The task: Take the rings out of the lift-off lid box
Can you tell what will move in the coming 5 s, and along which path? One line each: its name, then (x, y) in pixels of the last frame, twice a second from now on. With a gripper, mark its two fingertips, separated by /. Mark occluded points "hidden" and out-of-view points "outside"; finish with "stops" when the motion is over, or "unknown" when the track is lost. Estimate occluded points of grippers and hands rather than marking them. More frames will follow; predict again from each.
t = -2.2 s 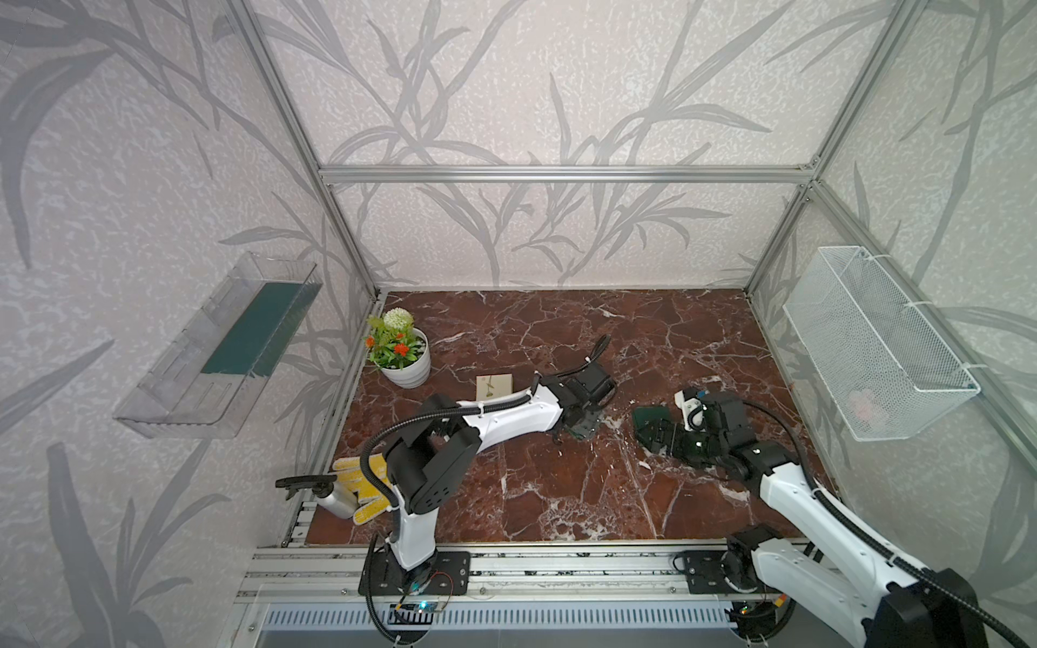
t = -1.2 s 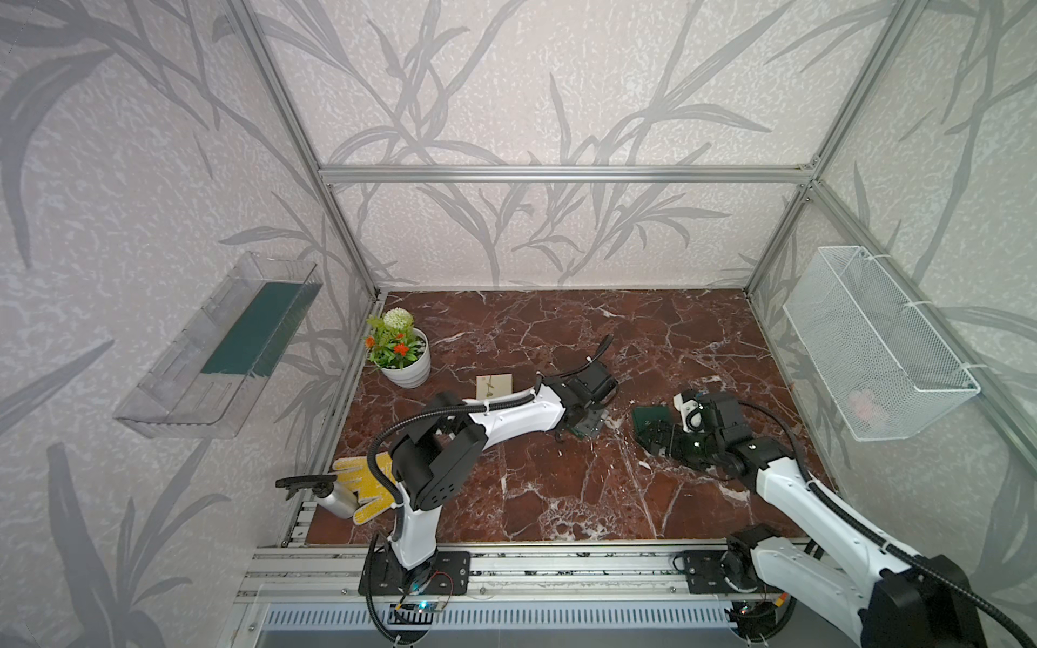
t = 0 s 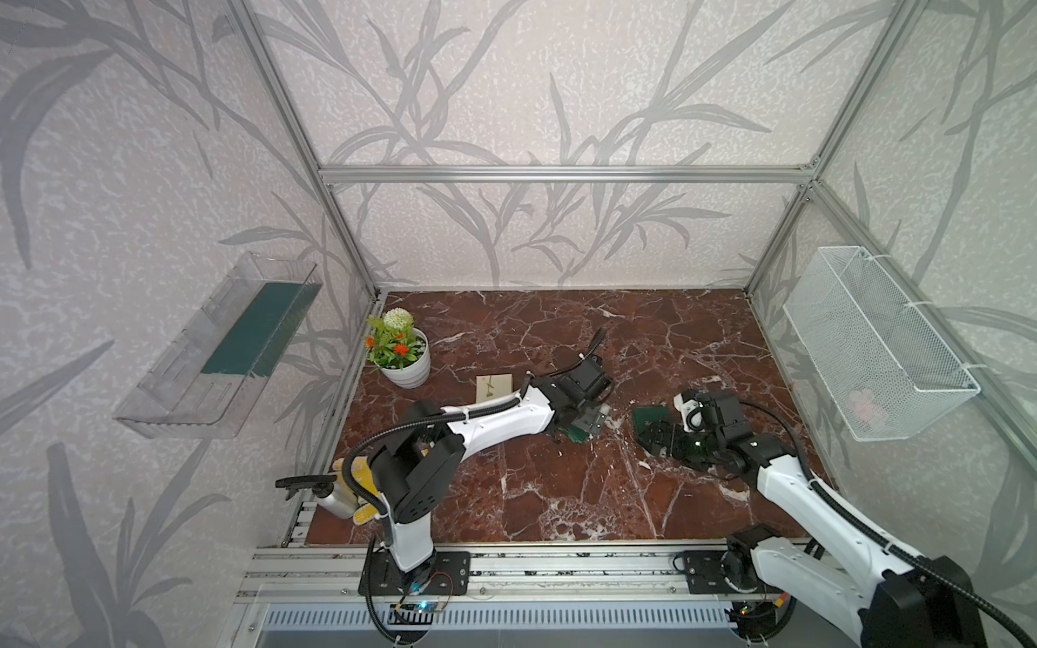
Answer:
dark green box lid: (651, 424) (651, 424) (651, 424) (651, 424) (651, 424) (651, 424) (651, 424) (651, 424) (645, 425) (637, 425) (629, 426)
box base with black lining: (651, 428) (651, 428) (651, 428) (651, 428) (651, 428) (651, 428) (651, 428) (651, 428) (645, 428) (637, 428) (629, 428)
robot's left gripper: (564, 397)/(598, 414) (557, 399)/(579, 407) (557, 401)/(581, 408) (559, 406)/(594, 421) (561, 410)/(596, 426) (562, 409)/(596, 428) (562, 409)/(595, 429) (535, 405)/(569, 420) (513, 391)/(549, 401) (515, 391)/(555, 398) (509, 401)/(549, 408)
robot's right gripper: (637, 439)/(667, 450) (639, 441)/(670, 453) (640, 442)/(670, 454) (640, 436)/(671, 448) (638, 438)/(670, 450) (636, 435)/(668, 447) (642, 438)/(676, 450) (652, 437)/(689, 447) (648, 436)/(686, 445) (636, 420)/(671, 428) (613, 432)/(646, 433)

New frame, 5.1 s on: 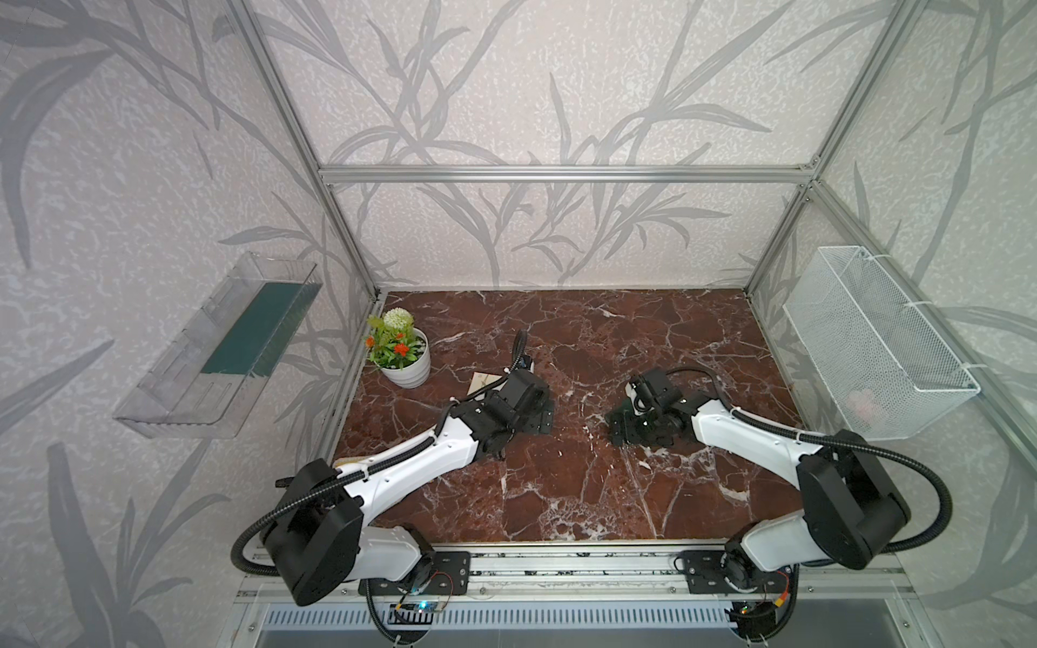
dark green box lid: (627, 426) (626, 421) (625, 416) (623, 417) (612, 418) (611, 418) (614, 417) (615, 417) (611, 418) (604, 420) (601, 420)
box base with black lining: (627, 428) (626, 423) (625, 420) (623, 420) (612, 421) (611, 421) (614, 420) (615, 420) (611, 421) (604, 423) (601, 423)
robot's left gripper: (509, 401)/(549, 408) (508, 403)/(548, 409) (505, 403)/(546, 409) (505, 402)/(545, 407) (507, 403)/(547, 409) (507, 405)/(547, 411) (508, 406)/(548, 412) (519, 410)/(557, 415) (541, 419)/(574, 421) (548, 426)/(580, 427) (550, 427)/(581, 428)
robot's right gripper: (607, 435)/(640, 436) (606, 431)/(643, 430) (613, 411)/(650, 410) (603, 414)/(639, 413) (593, 426)/(629, 421) (596, 422)/(632, 417) (598, 421)/(630, 417) (600, 420)/(631, 418) (596, 421)/(626, 424) (590, 422)/(618, 428) (587, 422)/(615, 429)

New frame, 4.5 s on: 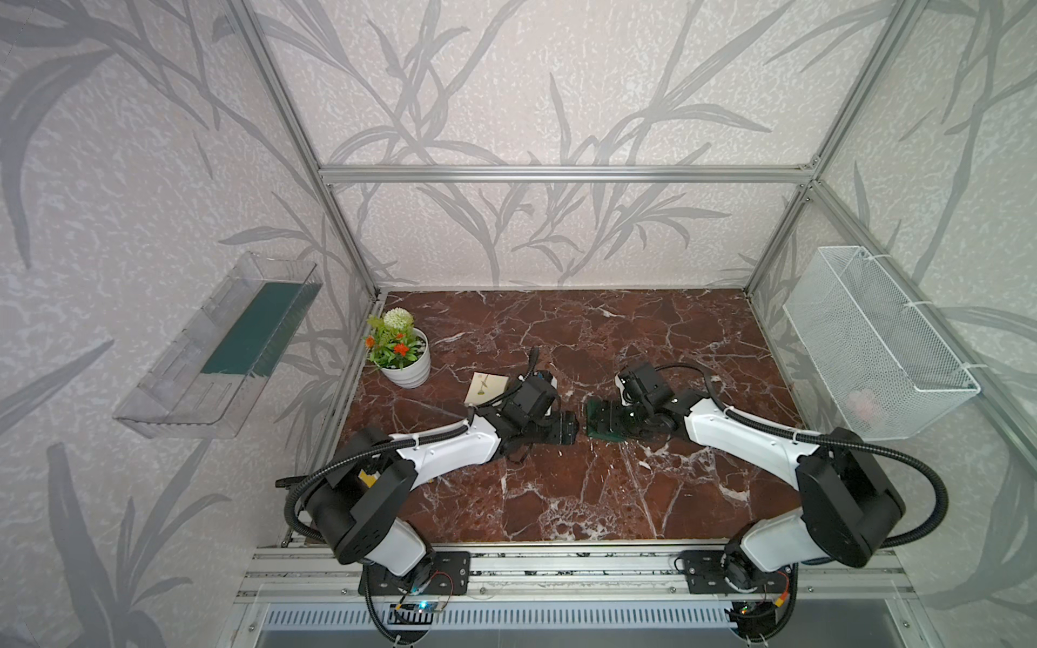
dark green box lid: (604, 420) (601, 420) (600, 421) (601, 425) (603, 428) (605, 430) (608, 433) (608, 434) (611, 439) stops
robot's left gripper: (548, 426)/(580, 427) (550, 427)/(581, 428) (552, 428)/(583, 429) (554, 433)/(585, 435) (552, 436)/(583, 439) (556, 429)/(587, 430) (560, 430)/(591, 431) (562, 434)/(591, 434) (567, 438)/(596, 439) stops
robot's right gripper: (590, 422)/(618, 428) (587, 422)/(615, 429) (585, 423)/(612, 431) (588, 426)/(615, 434) (586, 426)/(612, 434) (592, 432)/(619, 440) (594, 434)/(620, 443) (594, 436)/(619, 445) stops

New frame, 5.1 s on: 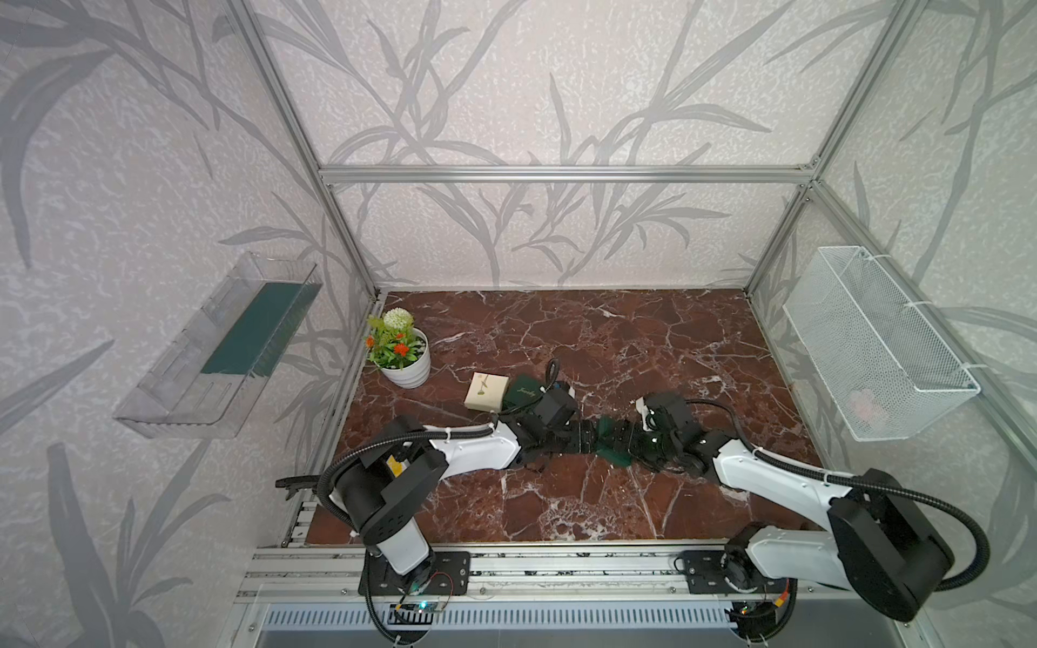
dark green box lid: (614, 441) (616, 441) (617, 439) (625, 435) (631, 424) (630, 398) (622, 396) stops
robot's left gripper: (571, 438)/(599, 439) (571, 439)/(599, 439) (569, 441)/(597, 440) (563, 442)/(591, 442) (558, 443)/(587, 444) (546, 430)/(577, 435) (543, 427)/(574, 434) (540, 432)/(571, 439) stops
robot's right gripper: (600, 439)/(623, 452) (601, 439)/(624, 452) (603, 436)/(625, 451) (606, 431)/(627, 445) (620, 429)/(644, 442) (609, 395)/(638, 404) (601, 392)/(631, 396) (603, 394)/(638, 398) (611, 426)/(628, 422) (608, 436)/(621, 428) (604, 436)/(614, 429)

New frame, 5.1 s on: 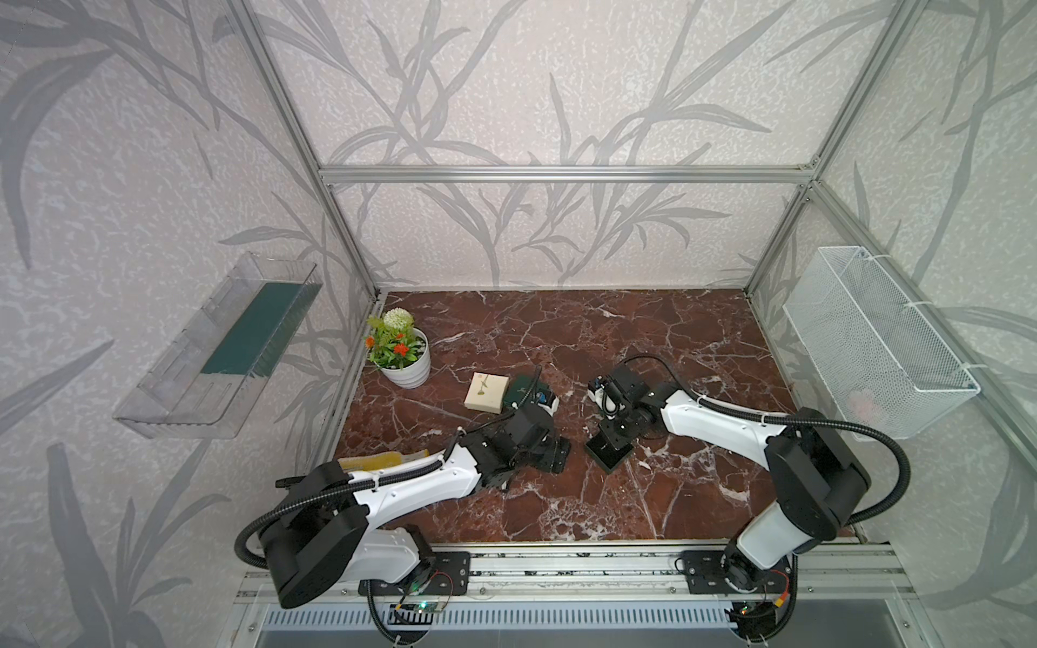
robot's right gripper: (603, 437)/(613, 430) (596, 435)/(607, 428) (616, 436)/(627, 437) (623, 447)/(634, 451) (619, 450)/(630, 454) (600, 429)/(610, 430) (593, 431)/(603, 429) (585, 441)/(594, 438) (588, 442)/(590, 441) (590, 438)/(591, 437) (593, 434)/(594, 434)

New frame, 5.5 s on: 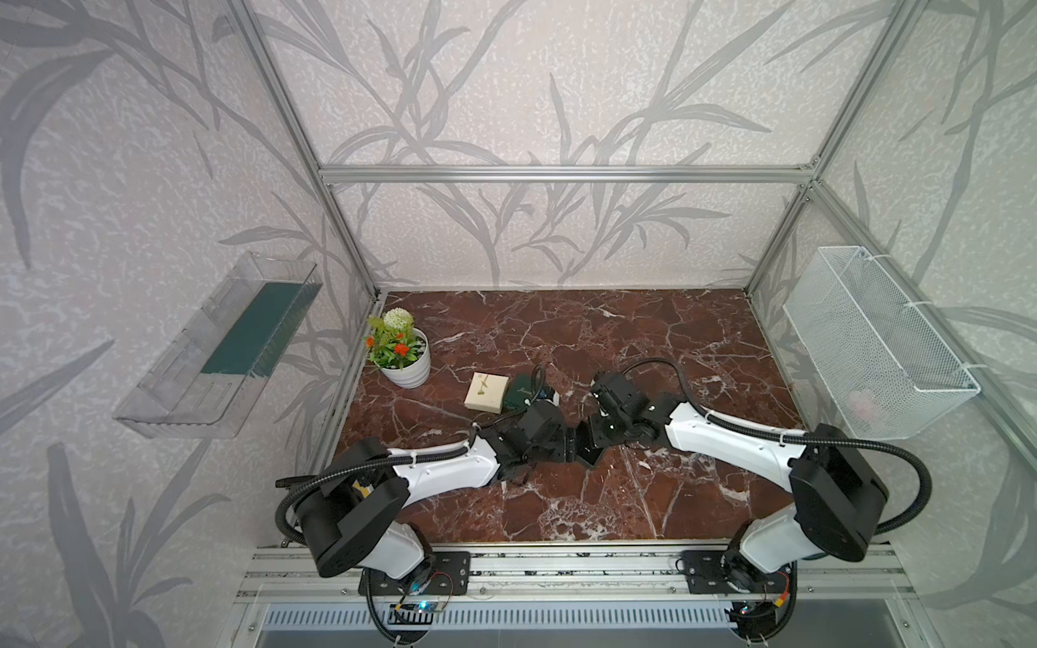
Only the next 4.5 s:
robot's left gripper: (552, 438)/(580, 440) (557, 430)/(586, 434) (541, 422)/(574, 432) (536, 420)/(572, 430) (534, 420)/(572, 431) (524, 418)/(562, 428) (517, 418)/(556, 426) (519, 422)/(557, 431) stops
robot's right gripper: (593, 432)/(593, 432) (621, 421)/(621, 421) (661, 426)/(661, 426) (656, 420)/(665, 421) (630, 421)/(650, 421) (601, 434)/(613, 432) (580, 445)/(589, 441) stops

